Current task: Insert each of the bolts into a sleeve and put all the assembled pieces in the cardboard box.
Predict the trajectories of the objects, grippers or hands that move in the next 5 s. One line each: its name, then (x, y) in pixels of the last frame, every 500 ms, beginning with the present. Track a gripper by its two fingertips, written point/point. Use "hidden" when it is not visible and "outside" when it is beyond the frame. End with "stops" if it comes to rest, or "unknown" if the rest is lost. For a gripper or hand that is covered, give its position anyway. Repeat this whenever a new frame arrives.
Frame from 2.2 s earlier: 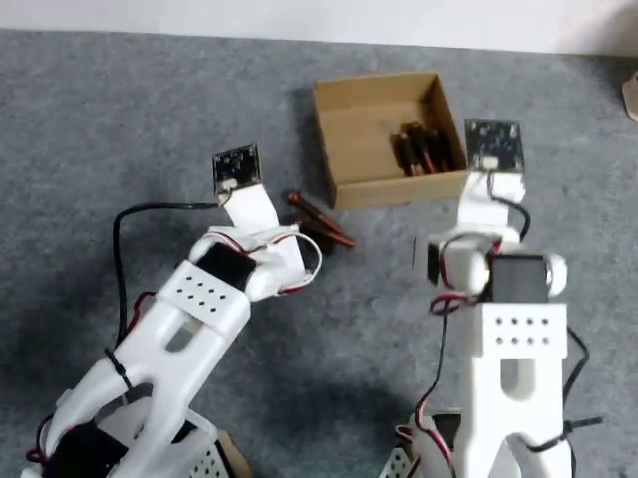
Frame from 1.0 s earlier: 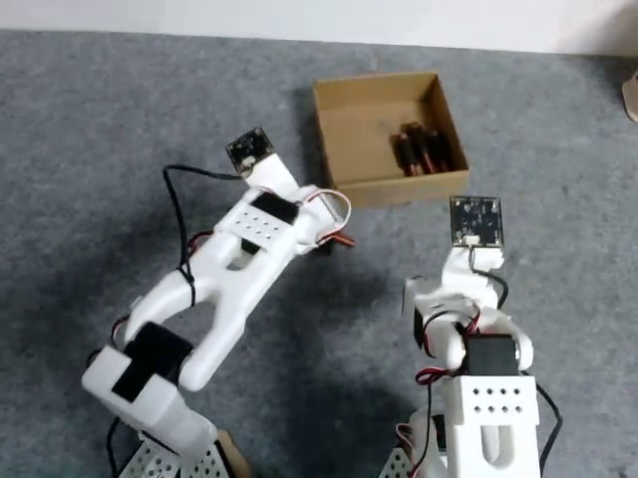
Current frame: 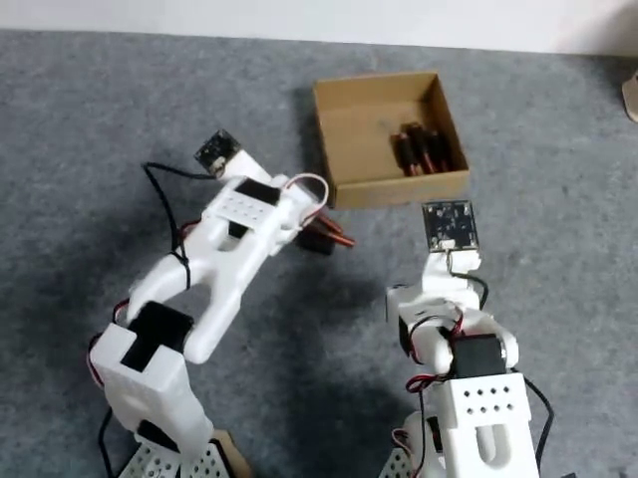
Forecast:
copper bolt: (325, 231) (325, 231) (302, 214) (304, 219) stops
left gripper: (282, 212)/(301, 230) (290, 223)/(307, 241) (283, 212)/(296, 231) (281, 209)/(294, 231) (279, 206)/(292, 230) (281, 207)/(293, 231) (283, 210)/(293, 234) (282, 211)/(286, 237) (278, 208)/(279, 235) (284, 214)/(284, 241) (286, 216)/(282, 243)

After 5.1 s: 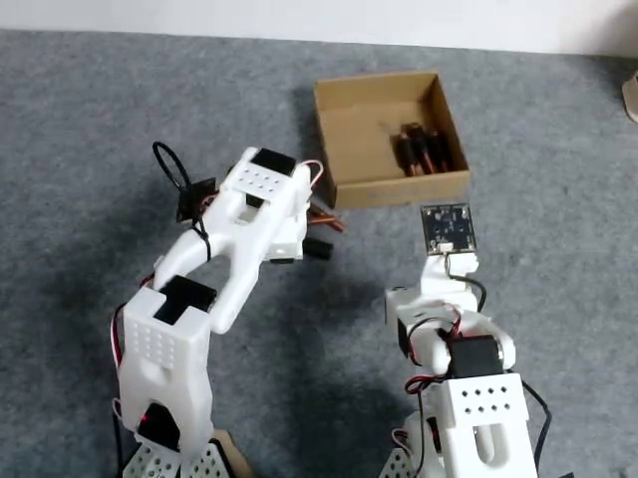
copper bolt: (306, 221) (299, 234) (296, 232) (296, 232) (296, 232) hidden hidden (295, 235) (297, 236) (302, 229) (293, 220)
left gripper: (286, 216)/(282, 243) (281, 221)/(278, 252) (281, 221)/(278, 252) (284, 220)/(280, 253) (291, 224)/(285, 257) (301, 227)/(292, 259) (291, 225)/(285, 252) (281, 230)/(283, 249) (282, 232)/(285, 245) (282, 224)/(283, 236) (273, 212)/(271, 224)
right gripper: (420, 306)/(444, 301) (420, 306)/(444, 301) (420, 306)/(444, 301) (401, 290)/(444, 297) stops

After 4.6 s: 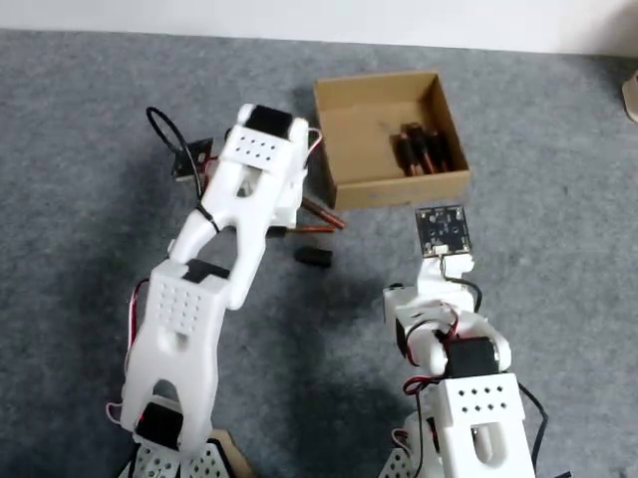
copper bolt: (303, 228) (290, 218) (277, 208) (266, 222) (259, 220) (254, 228) (251, 244) (250, 248) (249, 248) hidden hidden
left gripper: (282, 222)/(282, 234) (270, 209)/(268, 221) (258, 196)/(254, 208) (249, 206)/(242, 216) (243, 204)/(236, 214) (240, 213)/(232, 222) (240, 227)/(231, 236) (240, 230)/(231, 239) (240, 230)/(231, 239) (240, 230)/(231, 239) (234, 230)/(225, 239)
right gripper: (397, 288)/(440, 297) (397, 288)/(440, 297) (397, 288)/(440, 297) (397, 288)/(440, 297) (382, 293)/(423, 294) (366, 305)/(402, 293) (357, 318)/(387, 293) (337, 331)/(364, 301) (324, 306)/(345, 273) (314, 299)/(324, 246) (309, 295)/(315, 247)

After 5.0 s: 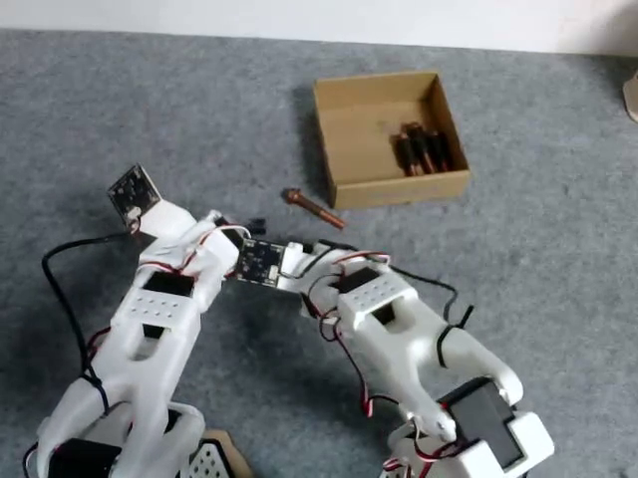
left gripper: (234, 230)/(225, 239) (237, 230)/(227, 239) (232, 231)/(222, 240) (231, 230)/(221, 239) (239, 234)/(229, 242) (238, 234)/(227, 242) (234, 239)/(223, 244) (236, 238)/(224, 241) (252, 243)/(240, 243) stops
right gripper: (309, 295)/(315, 247) (301, 286)/(301, 224) (296, 285)/(294, 231) (297, 285)/(298, 249) (322, 269)/(337, 245) (341, 266)/(360, 252) (337, 279)/(354, 259) (328, 273)/(344, 247) (325, 273)/(338, 247) (324, 274)/(334, 250) (323, 270)/(330, 250)

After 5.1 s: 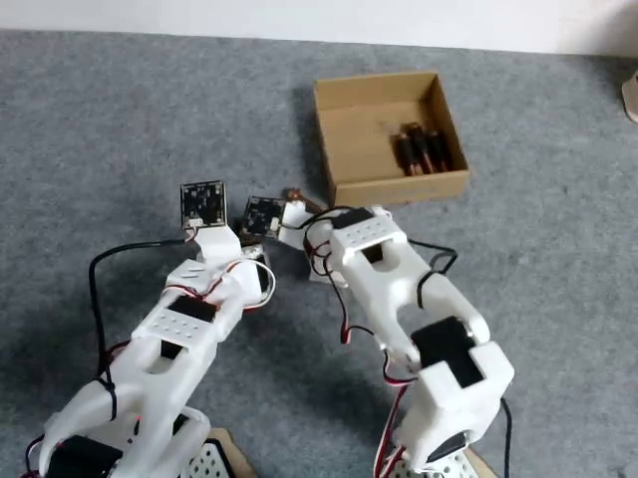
copper bolt: (251, 259) (251, 259) (252, 252) (254, 241) (259, 238) (264, 235) (272, 214) (295, 178) (307, 162) (315, 179) (328, 193)
left gripper: (256, 246)/(244, 246) (256, 246)/(244, 246) (257, 239)/(245, 238) (261, 229)/(248, 226) (266, 228)/(253, 225) (271, 226)/(258, 224) (280, 208)/(266, 205) (304, 172)/(289, 169) (317, 157)/(301, 155) (326, 173)/(308, 172) (339, 187)/(321, 187)
right gripper: (323, 269)/(329, 250) (322, 257)/(330, 242) (335, 238)/(348, 227) (355, 236)/(371, 227) (352, 250)/(370, 243) (350, 265)/(369, 260) (349, 262)/(370, 256) (349, 257)/(371, 251) stops

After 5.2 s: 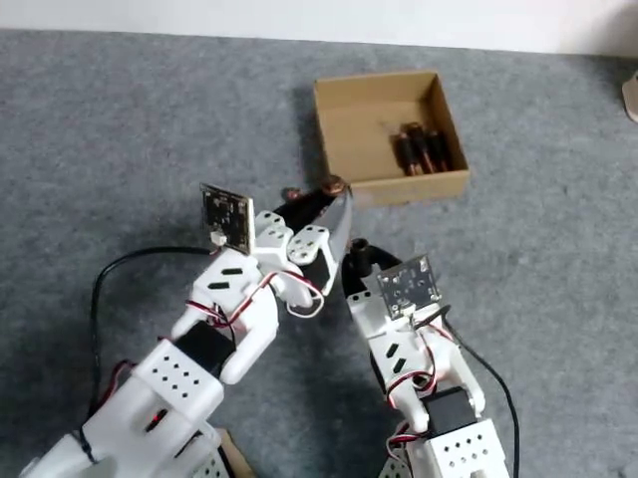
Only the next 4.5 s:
copper bolt: (333, 194) (336, 195) (342, 206) (348, 217) (353, 224) (351, 228) (353, 239) (366, 247) (369, 252) (376, 259)
black sleeve: (361, 257) (361, 258) (360, 259) (359, 259) (359, 260) (361, 258) (359, 260) (368, 261) (369, 262) (377, 268)
left gripper: (344, 190)/(326, 189) (348, 188)/(330, 188) (354, 200)/(336, 199) (359, 213)/(341, 210) (364, 221)/(346, 218) (362, 225)/(343, 222) (362, 238)/(345, 235) (379, 254)/(342, 238) (381, 257)/(332, 236) (351, 243)/(308, 235)
right gripper: (350, 257)/(372, 251) (350, 258)/(372, 252) (349, 259)/(371, 252) (348, 259)/(370, 253) (348, 260)/(370, 253) (351, 258)/(373, 252) (349, 261)/(371, 256) (355, 260)/(378, 254) (357, 259)/(380, 253) (365, 267)/(387, 262)

